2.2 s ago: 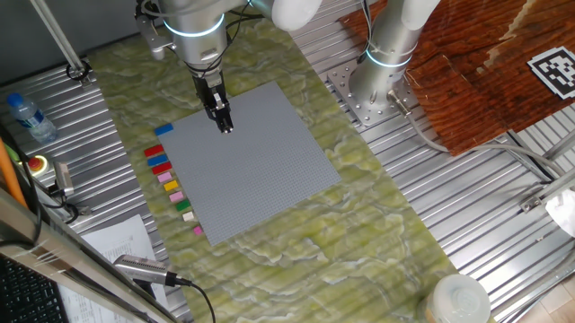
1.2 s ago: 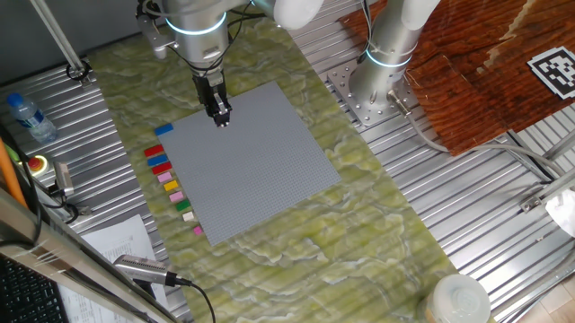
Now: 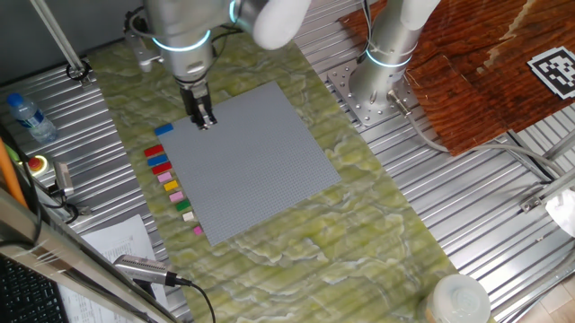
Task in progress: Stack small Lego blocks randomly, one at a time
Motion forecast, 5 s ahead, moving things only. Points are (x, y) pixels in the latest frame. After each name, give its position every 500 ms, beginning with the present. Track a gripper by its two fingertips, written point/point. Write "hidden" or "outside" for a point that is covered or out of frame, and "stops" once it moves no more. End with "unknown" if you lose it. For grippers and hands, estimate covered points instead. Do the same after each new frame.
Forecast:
gripper: (202, 128)/(202, 128) (189, 129)/(189, 129) (184, 134)/(184, 134) (180, 140)/(180, 140) (181, 139)/(181, 139) (180, 139)/(180, 139) (168, 138)/(167, 137) (160, 144)/(157, 139) (154, 147)/(151, 142) (154, 150)/(151, 145) (155, 152)/(151, 145)

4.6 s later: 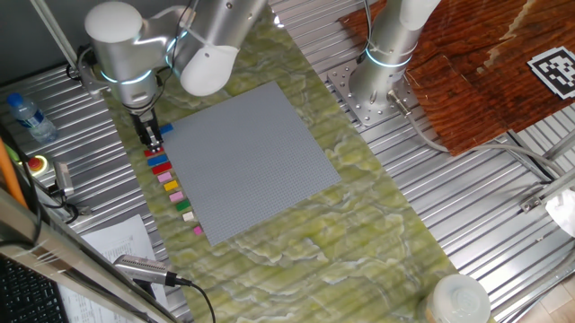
red Lego brick: (154, 151) (154, 151) (154, 151) (154, 151) (154, 151) (154, 151) (154, 151) (151, 148) (155, 138) (178, 125) (190, 123)
gripper: (154, 150)/(151, 145) (155, 153)/(151, 145) (156, 153)/(150, 143) (156, 154)/(150, 144) (154, 152)/(151, 146) (154, 152)/(151, 146) (154, 152)/(151, 147) (153, 151)/(152, 148) (151, 143)/(149, 140) (177, 125)/(174, 122) (193, 123)/(191, 119)

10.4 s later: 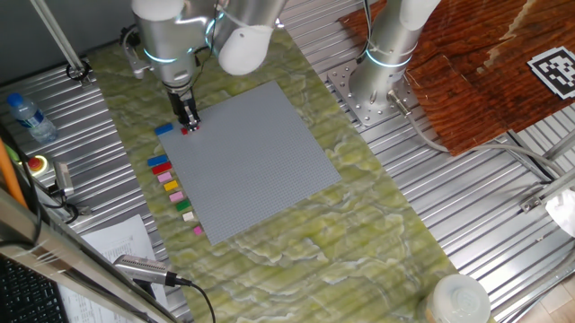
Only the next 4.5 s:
gripper: (189, 130)/(187, 126) (192, 126)/(190, 122) (191, 126)/(191, 126) (191, 127)/(191, 127) (191, 127)/(191, 127) (191, 116)/(191, 116) (194, 120)/(194, 120) (202, 122)/(202, 122) stops

